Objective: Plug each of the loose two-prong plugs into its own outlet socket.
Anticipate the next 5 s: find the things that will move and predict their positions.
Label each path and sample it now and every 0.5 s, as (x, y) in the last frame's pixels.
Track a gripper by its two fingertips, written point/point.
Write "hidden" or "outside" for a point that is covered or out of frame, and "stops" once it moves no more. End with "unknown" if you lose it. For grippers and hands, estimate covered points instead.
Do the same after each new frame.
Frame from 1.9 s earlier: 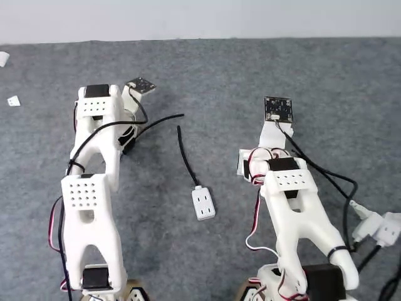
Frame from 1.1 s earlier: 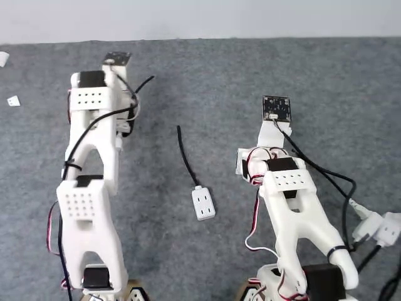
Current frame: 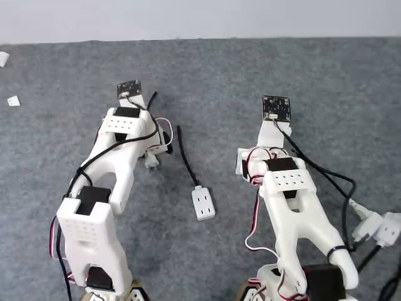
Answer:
white two-prong plug with black cord: (148, 133) (150, 134) (150, 134) (150, 134) (150, 134) (150, 136) (151, 142) (154, 153) (157, 163) (160, 167) (160, 166)
left gripper: (145, 155)/(169, 150) (111, 153)/(134, 146) (80, 181)/(100, 169) (66, 182)/(84, 168) stops
right gripper: (256, 174)/(266, 175) (239, 177)/(249, 176) (196, 177)/(209, 173) (162, 157)/(177, 153) (152, 156)/(167, 151) (149, 160)/(164, 155) (151, 166)/(162, 160) (153, 175)/(164, 170) (157, 186)/(167, 181) (162, 189)/(172, 184) (163, 187)/(172, 182)

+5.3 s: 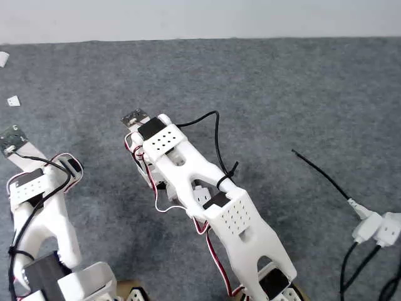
white two-prong plug with black cord: (160, 166) (159, 165) (158, 165) (157, 163) (169, 156) (167, 151) (152, 151) (145, 152) (158, 154) (175, 156) (192, 157)
left gripper: (65, 181)/(83, 167) (65, 181)/(83, 167) (65, 181)/(83, 167) (65, 181)/(83, 167) (72, 181)/(91, 169) (85, 183)/(104, 176) (99, 187)/(118, 186) (112, 196)/(127, 203) (113, 191)/(128, 198) (111, 184)/(126, 188) (109, 176)/(125, 177)
right gripper: (163, 187)/(172, 182) (163, 188)/(172, 182) (162, 190)/(172, 183) (161, 187)/(170, 181) (177, 182)/(186, 176) (181, 181)/(190, 175) (170, 185)/(178, 177) (166, 187)/(174, 179) (174, 188)/(182, 180) (186, 189)/(194, 181) (197, 189)/(205, 182)

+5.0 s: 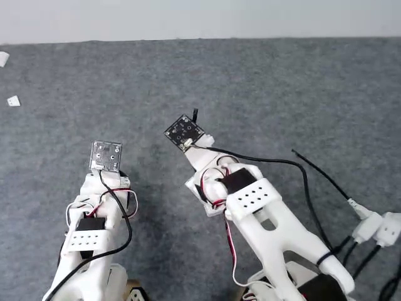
white two-prong plug with black cord: (192, 157) (202, 161) (199, 167) (185, 163) (178, 157) (148, 153) hidden (170, 176) (157, 174) stops
left gripper: (109, 176)/(125, 177) (109, 176)/(125, 177) (108, 176)/(124, 177) (107, 176)/(122, 177) (108, 179)/(123, 181) (113, 190)/(128, 197) (115, 203)/(127, 213) (95, 182)/(108, 183) stops
right gripper: (197, 189)/(205, 182) (203, 191)/(211, 184) (206, 197)/(214, 189) (203, 195)/(211, 188) (197, 190)/(205, 182) (174, 187)/(182, 178) (173, 186)/(180, 177) (184, 197)/(192, 189) (177, 197)/(185, 189) stops

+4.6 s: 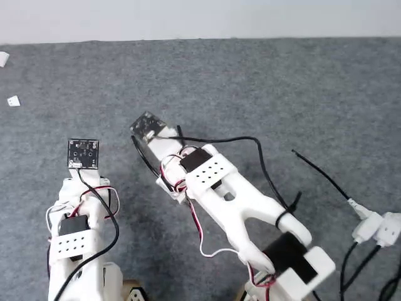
white two-prong plug with black cord: (157, 174) (157, 174) (157, 174) (158, 174) (158, 175) (156, 177) (155, 179) (155, 179) (155, 175) (157, 172) (167, 161)
right gripper: (177, 195)/(187, 186) (175, 198)/(184, 187) (176, 197)/(185, 186) (178, 197)/(186, 187) (179, 197)/(185, 188) (176, 199)/(183, 190) (176, 200)/(182, 191) (176, 200)/(182, 191) (178, 197)/(184, 189) (180, 195)/(185, 186) (188, 184)/(194, 176)

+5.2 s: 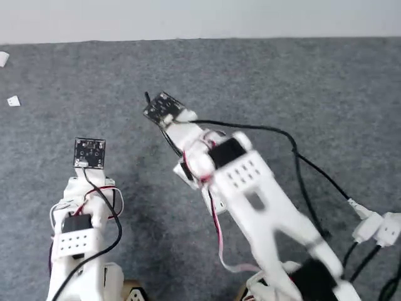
white two-prong plug with black cord: (175, 144) (151, 153) (147, 162) (171, 172) (200, 167) (196, 183) (180, 191) (160, 187) (139, 182) (122, 178) (122, 178)
left gripper: (99, 181)/(112, 182) (109, 190)/(122, 196) (113, 194)/(127, 201) (109, 189)/(122, 194) (107, 190)/(120, 194) (107, 190)/(120, 195) (107, 190)/(120, 195) (105, 190)/(118, 194) (103, 190)/(116, 192) (93, 188)/(107, 188) (55, 180)/(67, 173)
right gripper: (194, 175)/(202, 167) (177, 185)/(184, 176) (170, 191)/(177, 181) (179, 191)/(187, 182) (207, 182)/(214, 174) (213, 187)/(215, 177) (199, 197)/(202, 187) (189, 193)/(195, 183) (180, 190)/(189, 178) (171, 188)/(183, 175) (167, 191)/(177, 177)

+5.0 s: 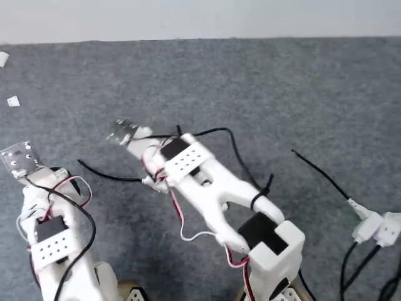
white two-prong plug with black cord: (122, 178) (122, 178) (127, 173) (127, 173) (127, 173) (127, 173) (128, 173) (129, 174) (130, 174) (131, 171) (138, 159)
left gripper: (55, 180)/(67, 173) (55, 172)/(66, 166) (54, 172)/(66, 166) (54, 172)/(66, 166) (55, 172)/(66, 165) (57, 172)/(68, 165) stops
right gripper: (167, 191)/(177, 177) (157, 193)/(165, 177) (160, 189)/(166, 177) (157, 188)/(160, 177) (156, 188)/(156, 177) (156, 187)/(157, 177) (157, 187)/(158, 177) (159, 187)/(160, 178) (160, 187)/(160, 178) (161, 184)/(162, 175) (165, 175)/(167, 166)

